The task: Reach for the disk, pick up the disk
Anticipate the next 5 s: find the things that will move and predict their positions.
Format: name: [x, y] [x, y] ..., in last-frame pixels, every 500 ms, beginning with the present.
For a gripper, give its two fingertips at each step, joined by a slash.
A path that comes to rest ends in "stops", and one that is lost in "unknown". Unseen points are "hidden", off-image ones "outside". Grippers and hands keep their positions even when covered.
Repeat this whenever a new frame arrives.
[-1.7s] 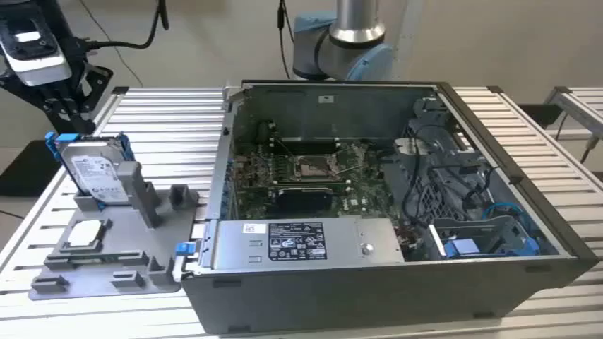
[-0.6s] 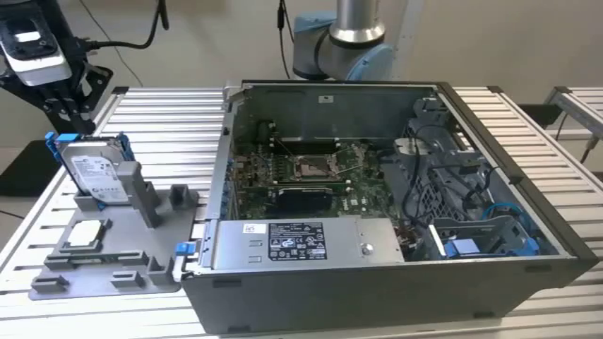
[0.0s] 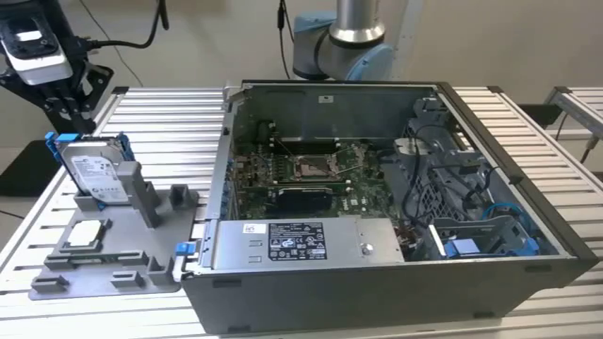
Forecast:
black two-finger gripper: [68, 134]/[90, 132] [65, 132]/[88, 130] [57, 130]/[79, 130] [45, 126]/[67, 129] stops

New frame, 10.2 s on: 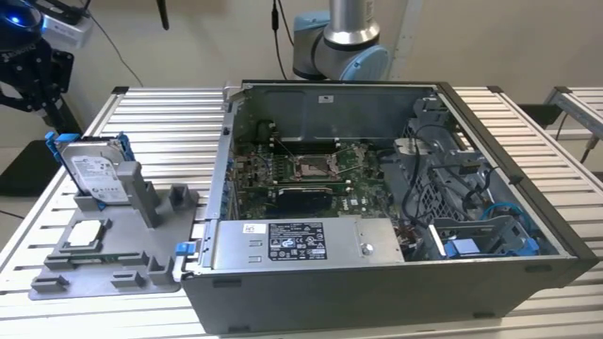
black two-finger gripper: [49, 129]/[66, 121] [50, 129]/[65, 120] [50, 129]/[65, 119] [51, 129]/[64, 119] [52, 129]/[63, 118] [52, 133]/[64, 121] [52, 138]/[65, 125] [56, 144]/[68, 130] [59, 150]/[71, 136] [62, 156]/[74, 142] [65, 161]/[76, 147]

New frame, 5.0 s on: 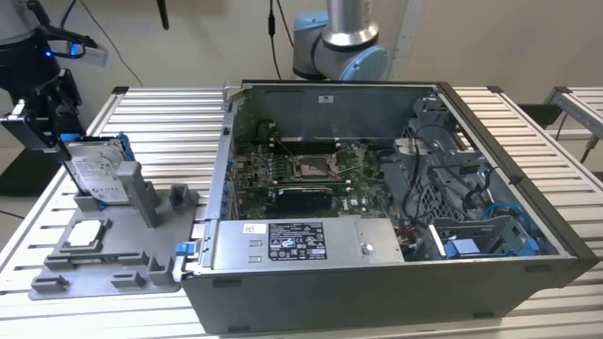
black two-finger gripper: [65, 161]/[76, 147] [68, 165]/[78, 151] [71, 169]/[81, 155] [73, 174]/[83, 160] [74, 178]/[85, 164] [76, 177]/[85, 166] [78, 177]/[84, 167] stops

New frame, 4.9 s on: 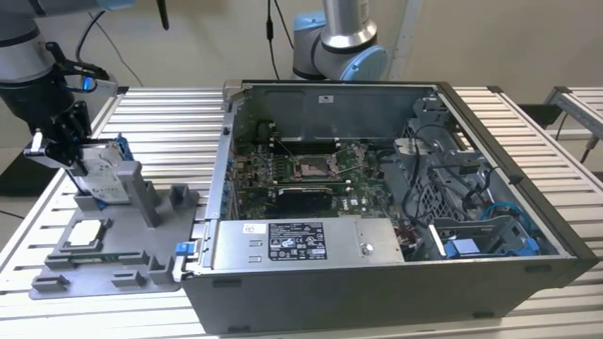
hard disk in blue caddy: [97, 170] [97, 170] [97, 170] [97, 170] [96, 169] [95, 168] [93, 163] [92, 160] [90, 156] [89, 153] [88, 149]
black two-finger gripper: [81, 176]/[84, 169] [81, 176]/[84, 169] [81, 176]/[84, 169] [81, 176]/[84, 169] [80, 174]/[83, 168] [79, 172]/[82, 166] [76, 168]/[79, 162] [73, 164]/[76, 158] [71, 160]/[74, 154] [68, 156]/[72, 150] [66, 152]/[69, 146]

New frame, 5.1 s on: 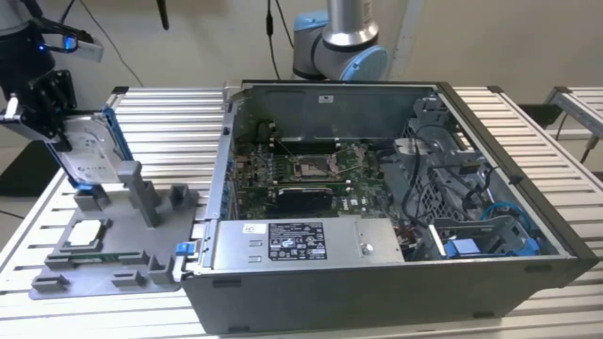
hard disk in blue caddy: [88, 149] [86, 144] [84, 140] [83, 135] [81, 131] [78, 125] [75, 118] [72, 113] [69, 107] [65, 100] [62, 94]
black two-finger gripper: [65, 152]/[69, 145] [62, 147]/[66, 140] [59, 142]/[63, 136] [56, 137]/[60, 131] [53, 133]/[57, 126] [49, 127]/[52, 120] [45, 121]/[48, 115] [41, 115]/[45, 108] [37, 108]/[41, 102] [33, 102]/[37, 96] [29, 96]/[33, 89]

